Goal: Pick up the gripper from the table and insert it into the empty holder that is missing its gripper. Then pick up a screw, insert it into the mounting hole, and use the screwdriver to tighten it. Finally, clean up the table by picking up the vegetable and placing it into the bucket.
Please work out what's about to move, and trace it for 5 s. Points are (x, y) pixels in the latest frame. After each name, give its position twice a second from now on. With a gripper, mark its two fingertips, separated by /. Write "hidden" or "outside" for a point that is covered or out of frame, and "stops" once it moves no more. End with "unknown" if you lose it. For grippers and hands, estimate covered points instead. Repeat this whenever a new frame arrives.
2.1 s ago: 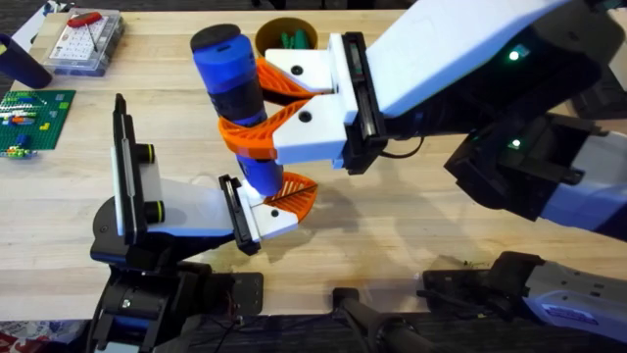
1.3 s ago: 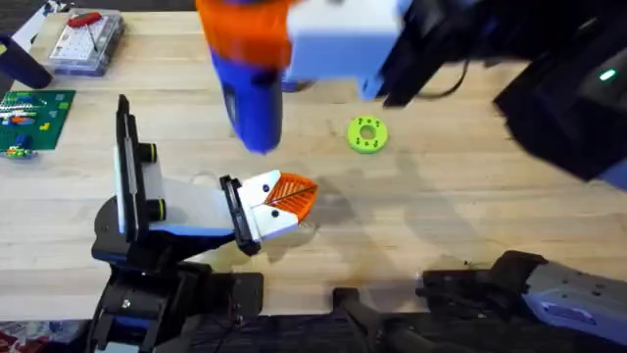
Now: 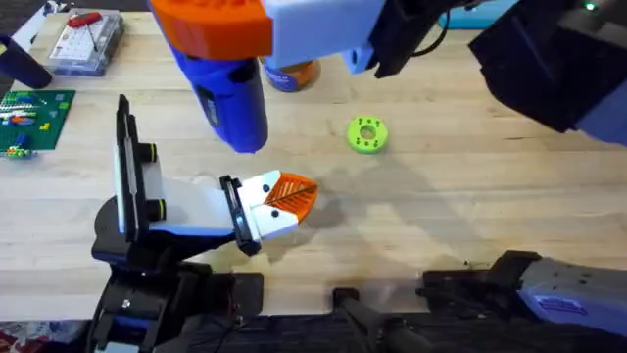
blue electric screwdriver: (213, 31) (223, 65) (227, 76) (228, 87) (222, 97) (221, 101) (225, 105) (226, 107) (226, 109) (227, 111) (228, 114)
right gripper: (153, 2)/(170, 0) (186, 57)/(196, 14) (197, 82)/(202, 38) (204, 106)/(206, 60) (200, 120)/(202, 72) (200, 121)/(202, 75) (206, 124)/(208, 80) (208, 125)/(209, 81) (208, 126)/(209, 83) stops

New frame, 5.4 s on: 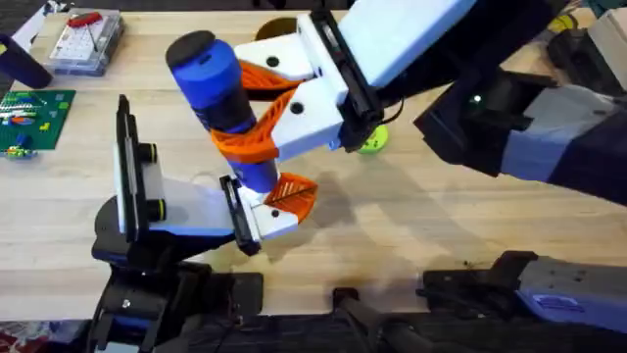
blue electric screwdriver: (229, 116) (229, 116) (229, 116) (229, 116) (230, 117) (222, 94) (241, 53) (318, 33) (397, 44) (429, 60) (460, 87)
right gripper: (210, 131)/(211, 88) (210, 131)/(211, 88) (210, 131)/(211, 88) (210, 131)/(211, 88) (211, 131)/(212, 88) (191, 93)/(197, 53) (197, 28)/(210, 0) (284, 11)/(295, 0) (366, 41)/(382, 16) (397, 68)/(412, 38) (429, 94)/(440, 71)

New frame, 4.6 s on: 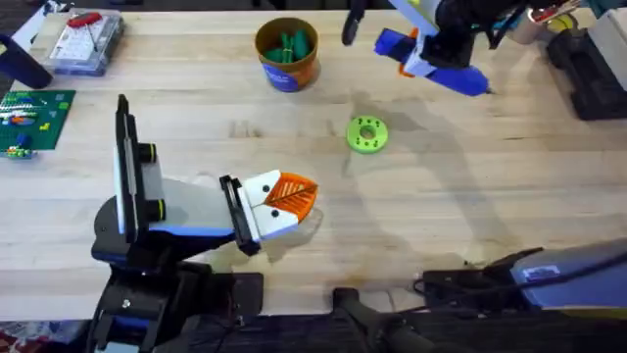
blue electric screwdriver: (433, 64) (461, 92) (461, 107) stops
left gripper: (316, 183)/(317, 187) (316, 183)/(317, 187) (312, 175)/(322, 198) (288, 144)/(315, 181) (251, 101)/(299, 138) (189, 72)/(251, 91) (163, 60)/(229, 71) (162, 59)/(228, 71) (164, 66)/(230, 76) (168, 78)/(233, 86) (172, 87)/(230, 92)
right gripper: (401, 73)/(415, 43) (431, 99)/(441, 76) (432, 123)/(445, 87) (437, 103)/(457, 56) (446, 55)/(475, 5) (441, 91)/(477, 39) (438, 107)/(476, 54) (438, 108)/(475, 55) (439, 110)/(479, 58) (440, 112)/(487, 64) (443, 114)/(499, 75)

